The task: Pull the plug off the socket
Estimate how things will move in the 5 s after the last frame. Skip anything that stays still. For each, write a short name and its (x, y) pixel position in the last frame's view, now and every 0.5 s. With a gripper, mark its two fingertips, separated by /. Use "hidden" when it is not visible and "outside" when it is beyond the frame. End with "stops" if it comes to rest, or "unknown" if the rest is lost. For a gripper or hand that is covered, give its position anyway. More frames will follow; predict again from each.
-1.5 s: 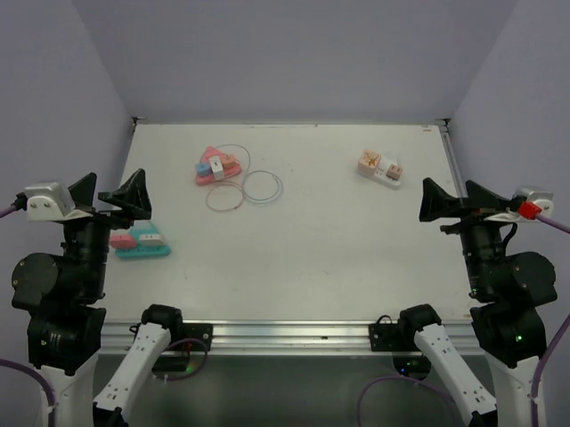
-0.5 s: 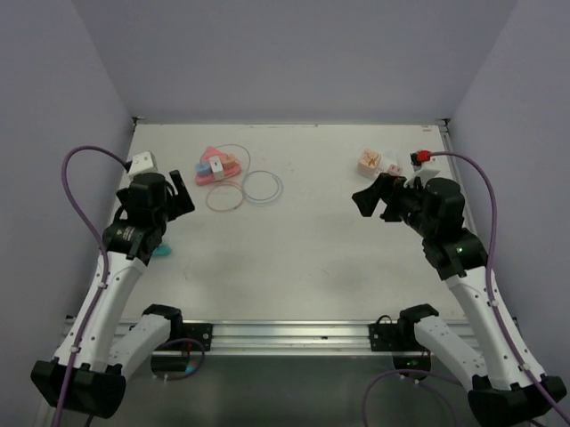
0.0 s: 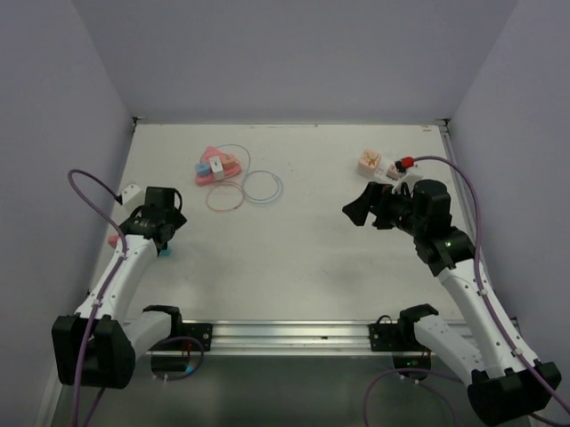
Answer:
teal triangular socket: (142, 243) (142, 243) (142, 243) (163, 235) (226, 226) (279, 226) (299, 226) (306, 227) (307, 225) (313, 224) (313, 224)
white flat plug: hidden hidden hidden hidden hidden (279, 234) (287, 231) (292, 232) (294, 231) (299, 233) (294, 233)
pink flat plug: (122, 241) (122, 239) (122, 237) hidden hidden (280, 206) (287, 203) (293, 204) stops
robot's left gripper: (145, 244)/(170, 223) (147, 246)/(159, 227) (149, 245)/(154, 236) (156, 239)/(159, 234) (215, 230)/(219, 228) (272, 233)/(277, 232) (286, 231)/(290, 230) (291, 231)/(296, 230) (293, 231)/(298, 230) (297, 232)/(302, 230) (294, 235)/(298, 233)
robot's right gripper: (344, 208)/(370, 208) (343, 213)/(368, 212) (344, 214)/(369, 213) (343, 215)/(368, 213) (332, 223)/(353, 226) (313, 232)/(331, 240) (305, 237)/(320, 246) (299, 230)/(307, 238) (304, 232)/(308, 236) (312, 232)/(317, 233) (312, 233)/(318, 234)

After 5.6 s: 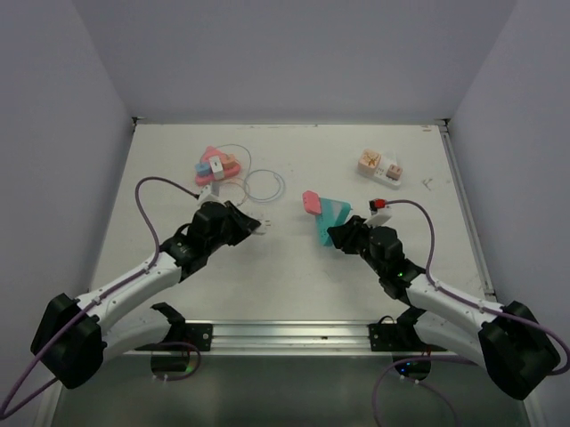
teal triangular socket: (330, 219) (328, 220) (322, 225) (315, 229) (314, 229) (311, 229) (306, 230) (297, 225) (300, 224) (303, 223) (305, 226)
white flat plug: (257, 225) (242, 244) stops
pink flat plug: (311, 202) (308, 205) (301, 211) (293, 217) (292, 217) (290, 217) (286, 216) (282, 210) (290, 209) stops
robot's left gripper: (255, 225)/(259, 223) (235, 244)/(242, 240) (225, 248)/(245, 235) (242, 220)/(261, 208) (274, 227)/(291, 216) (288, 222)/(293, 219) (285, 219)/(289, 217) (279, 211)/(283, 212) (288, 212)/(292, 215) (292, 212)/(296, 215) (285, 214)/(289, 218)
robot's right gripper: (329, 229)/(336, 229) (327, 230)/(334, 230) (325, 233)/(332, 233) (318, 238)/(324, 237) (315, 238)/(322, 237) (314, 239)/(321, 237) (309, 240)/(326, 235) (309, 224)/(330, 216) (301, 225)/(321, 219) (303, 226)/(314, 223) (307, 227)/(315, 225)

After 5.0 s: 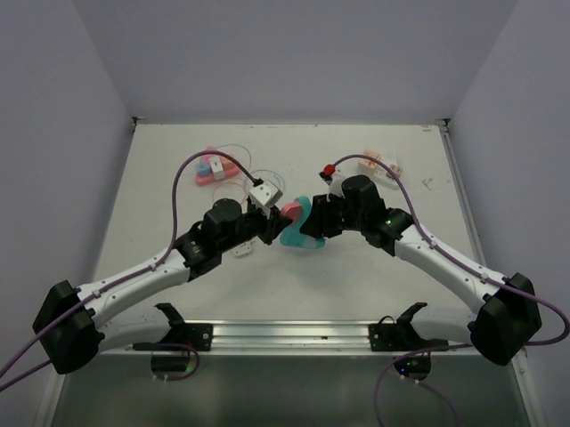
teal triangular socket: (303, 226) (332, 229) (327, 225) (327, 226) (333, 223) (377, 215) (404, 213) (413, 217) stops
pink flat plug: (290, 212) (274, 207) (266, 240) (256, 261) stops
robot's left gripper: (287, 215)/(291, 218) (272, 207)/(276, 210) (266, 242)/(270, 242) (247, 262)/(260, 258) (235, 259)/(259, 249) (206, 206)/(237, 199) (177, 199)/(211, 193) (166, 205)/(201, 198) (165, 205)/(200, 198) (171, 207)/(205, 202) (174, 208)/(208, 203)
robot's right gripper: (304, 228)/(311, 226) (330, 232)/(338, 232) (327, 228)/(334, 227) (327, 229)/(335, 228) (332, 226)/(339, 225) (374, 215)/(380, 220) (413, 209)/(415, 216) (414, 213)/(420, 237) (424, 202)/(436, 228) (401, 159)/(420, 176) (388, 155)/(407, 167)

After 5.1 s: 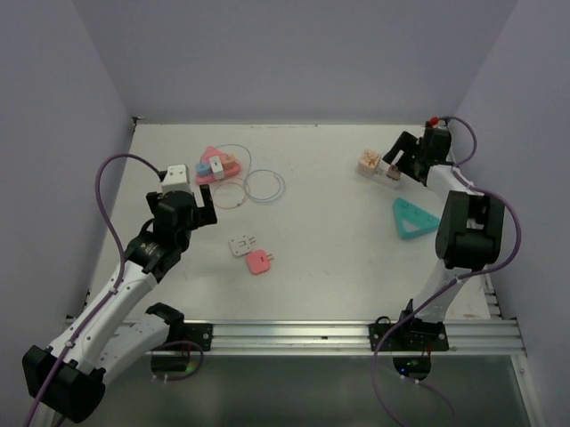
white triangular socket: (381, 170) (367, 169) (362, 170) (362, 170) (362, 170) (361, 170) (357, 171) (352, 177) (333, 196) (321, 212) (320, 219)
small brown plug: (394, 172) (372, 173) (362, 174) (362, 174) (362, 174) (359, 174) (353, 175) (344, 182) (324, 206) (310, 225) (306, 233)
peach cube plug: (369, 161) (356, 153) (354, 151) (354, 151) (354, 151) (352, 151) (346, 152) (339, 159) (314, 181) (297, 199) (295, 205)
robot's left gripper: (174, 208)/(208, 203) (174, 208)/(208, 203) (174, 208)/(208, 203) (174, 208)/(208, 204) (174, 208)/(208, 204) (175, 208)/(209, 204) (177, 209)/(211, 205) (192, 211)/(224, 209) (225, 212)/(251, 206) (274, 224)/(295, 215) (296, 231)/(308, 224)
robot's right gripper: (384, 158)/(403, 169) (353, 172)/(370, 179) (366, 165)/(381, 177) (374, 173)/(384, 187) (370, 165)/(378, 180) (367, 162)/(373, 175) (364, 168)/(367, 174) (358, 175)/(361, 180) (337, 184)/(344, 186) (320, 213)/(327, 213) (315, 216)/(323, 216)

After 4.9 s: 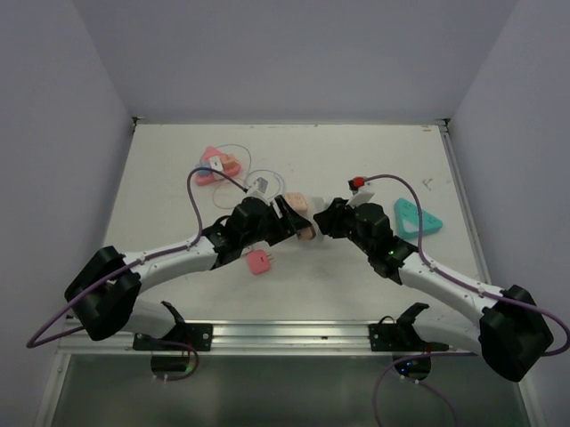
white triangular socket: (320, 218) (319, 221) (321, 222) (337, 219) (335, 216) (326, 222) (320, 226) (313, 226) (312, 229) (309, 227) (312, 220)
small brown plug: (305, 232) (306, 234) (300, 235) (286, 234) (270, 241) (273, 244) (273, 244) (273, 244) hidden hidden (273, 244)
peach cube plug: (295, 205) (294, 207) (297, 208) (318, 206) (310, 205) (299, 216) (292, 222) (285, 224) (284, 228) (281, 227) (273, 227)
robot's left gripper: (293, 231)/(309, 223) (298, 232)/(303, 229) (293, 233)/(297, 229) (278, 230)/(282, 227) (264, 240)/(270, 237) (260, 239)/(281, 230) (255, 213)/(278, 215) (271, 214)/(295, 233) (275, 220)/(295, 238) (274, 221)/(290, 235) (264, 221)/(281, 233)
robot's right gripper: (315, 215)/(323, 215) (316, 220)/(324, 219) (314, 218)/(322, 218) (336, 214)/(346, 214) (331, 214)/(341, 213) (323, 220)/(332, 217) (316, 224)/(325, 220) (309, 224)/(316, 219) (309, 227)/(316, 222) (309, 225)/(317, 220) (304, 219)/(312, 215)

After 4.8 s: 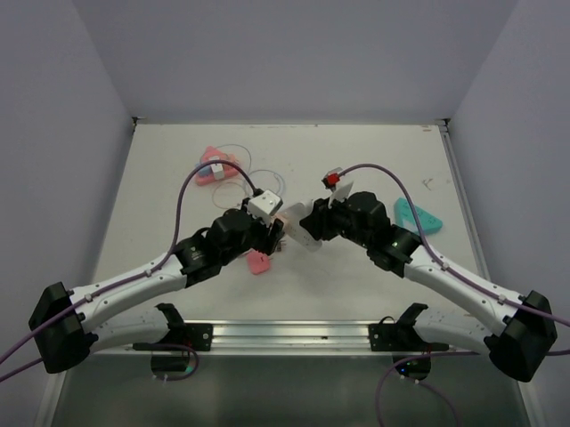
white triangular socket: (303, 224) (331, 213) (349, 216) (344, 216) (348, 209) (366, 192) (378, 182) stops
peach cube plug: (275, 225) (267, 232) (259, 230) (264, 224) stops
robot's left gripper: (266, 220)/(283, 232) (258, 224)/(276, 236) (251, 222)/(270, 231) (253, 212)/(271, 218) (258, 217)/(278, 222) (245, 199)/(275, 204) (188, 184)/(222, 181) (184, 208)/(217, 206) (185, 198)/(217, 193) (177, 161)/(205, 150) (183, 152)/(200, 144)
robot's right gripper: (305, 219)/(313, 215) (330, 209)/(340, 207) (348, 211)/(357, 211) (341, 211)/(350, 211) (354, 204)/(361, 207) (374, 191)/(380, 196) (387, 171)/(391, 177) (391, 174)/(407, 194) (360, 165)/(384, 174) (341, 194)/(363, 192) (334, 199)/(355, 192)

